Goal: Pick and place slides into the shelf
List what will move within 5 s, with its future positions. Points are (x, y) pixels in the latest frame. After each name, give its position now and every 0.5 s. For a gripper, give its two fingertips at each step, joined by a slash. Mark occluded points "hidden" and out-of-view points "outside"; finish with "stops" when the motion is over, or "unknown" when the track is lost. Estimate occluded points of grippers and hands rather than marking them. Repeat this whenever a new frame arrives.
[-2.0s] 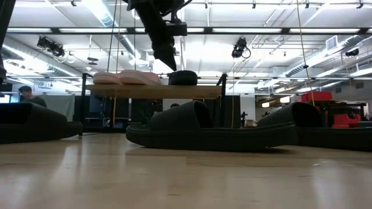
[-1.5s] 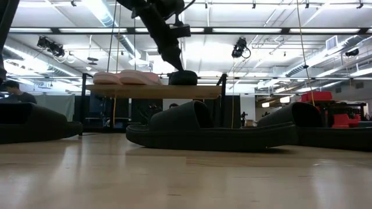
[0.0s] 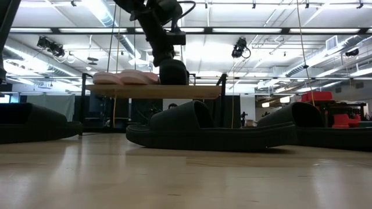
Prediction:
black slide sandal: (208, 130) (208, 130) (208, 130) (208, 130) (208, 130) (208, 130) (208, 130) (208, 130) (208, 130) (207, 130) (207, 118)
robot's left gripper: (173, 75)/(173, 75) (173, 72)/(174, 72) (170, 73)/(171, 76) (172, 71)/(174, 76) (170, 43)/(172, 46) (130, 29)/(129, 28) (125, 29)/(125, 28) (120, 30)/(120, 30) (120, 30)/(119, 30) (120, 31)/(118, 30) (118, 31)/(116, 31)
robot's right gripper: outside outside outside outside outside (243, 2)/(243, 7) (198, 69)/(202, 72) (195, 76)/(191, 76) (199, 108)/(195, 103) (199, 104)/(194, 96) (191, 106)/(190, 103)

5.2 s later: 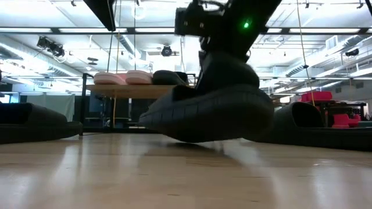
black slide sandal: (207, 113) (203, 23) (206, 63) (204, 74) stops
robot's left gripper: (115, 32)/(113, 32) (107, 26)/(105, 25) (98, 11)/(97, 8) (98, 10)/(96, 7) (97, 11)/(96, 7) (96, 11)/(94, 8) stops
robot's right gripper: (196, 96)/(196, 96) (214, 11)/(214, 11) (216, 53)/(216, 52) (209, 67)/(209, 67) (210, 70)/(210, 70) (209, 71)/(210, 70) (208, 72)/(209, 72) (207, 72)/(209, 71) (201, 63)/(205, 62) (204, 68)/(207, 66) (204, 69)/(204, 69)

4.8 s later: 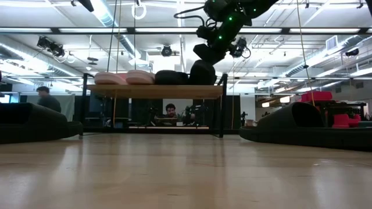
robot's left gripper: (94, 12)/(93, 9) (94, 12)/(92, 9) (94, 12)/(92, 9) (95, 12)/(93, 9) (95, 12)/(93, 9) (95, 12)/(93, 9) (95, 12)/(93, 9) (95, 12)/(93, 9) (90, 14)/(88, 11) (84, 35)/(79, 30) (115, 56)/(111, 52)
robot's right gripper: (204, 70)/(205, 69) (204, 61)/(204, 61) (192, 51)/(192, 51) (198, 70)/(198, 70) (197, 73)/(197, 73) (194, 78)/(194, 78) (201, 88)/(201, 88) (203, 92)/(203, 92) (184, 68)/(184, 68) (178, 4)/(178, 4) outside

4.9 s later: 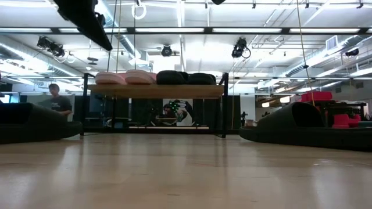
black slide sandal: (29, 125) (29, 125) (29, 125) (29, 125) (30, 125) (42, 100) (69, 91) (82, 94) (86, 119) (86, 125) (85, 128)
robot's left gripper: (113, 50)/(109, 45) (52, 94)/(42, 95) (35, 100)/(21, 102) (36, 97)/(25, 98) (40, 109)/(31, 116) (62, 90)/(62, 91) (103, 99)/(103, 100) (108, 100)/(109, 104) (102, 99)/(99, 98) (73, 93)/(53, 85) (78, 143)/(68, 149)
robot's right gripper: outside (177, 8)/(177, 8) (176, 11)/(176, 11) (175, 14)/(175, 14) (176, 14)/(176, 15) (174, 20)/(174, 20) (173, 27)/(173, 27) (173, 28)/(173, 28) (173, 31)/(173, 31) stops

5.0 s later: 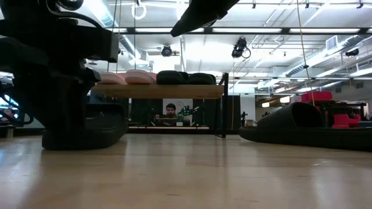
black slide sandal: (85, 128) (85, 104) (105, 86) (102, 109) (104, 123) (109, 124) (108, 125) (114, 125) (117, 126) stops
robot's left gripper: (78, 143)/(68, 149) (75, 82)/(75, 82) (103, 74)/(103, 74) (86, 107)/(86, 107) (91, 128)/(91, 129) (98, 129)/(98, 130) (98, 129)/(94, 133) (98, 126)/(97, 127) (101, 122)/(94, 130) (103, 111)/(92, 120) (93, 62)/(82, 70)
robot's right gripper: (173, 33)/(173, 33) (175, 35)/(175, 35) (175, 35)/(175, 35) (175, 35)/(175, 35) (175, 35)/(175, 35) (175, 35)/(175, 35) (175, 35)/(175, 35) (175, 35)/(175, 35) (175, 35)/(175, 35) (176, 36)/(176, 36) (279, 57)/(279, 57)

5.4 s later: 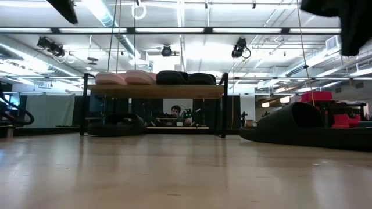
black slide sandal: (307, 129) (307, 129) (307, 129) (307, 129) (307, 126) (245, 105) (180, 92) (172, 108) (165, 121) (160, 122) (156, 124)
robot's left gripper: (76, 23)/(74, 22) outside outside outside outside outside outside stops
robot's right gripper: (347, 55)/(346, 55) outside/(368, 84) outside outside outside (245, 37)/(245, 37) (175, 83)/(175, 83) (148, 112)/(148, 112) (153, 112)/(153, 112) (140, 106)/(140, 106) (134, 105)/(138, 105)

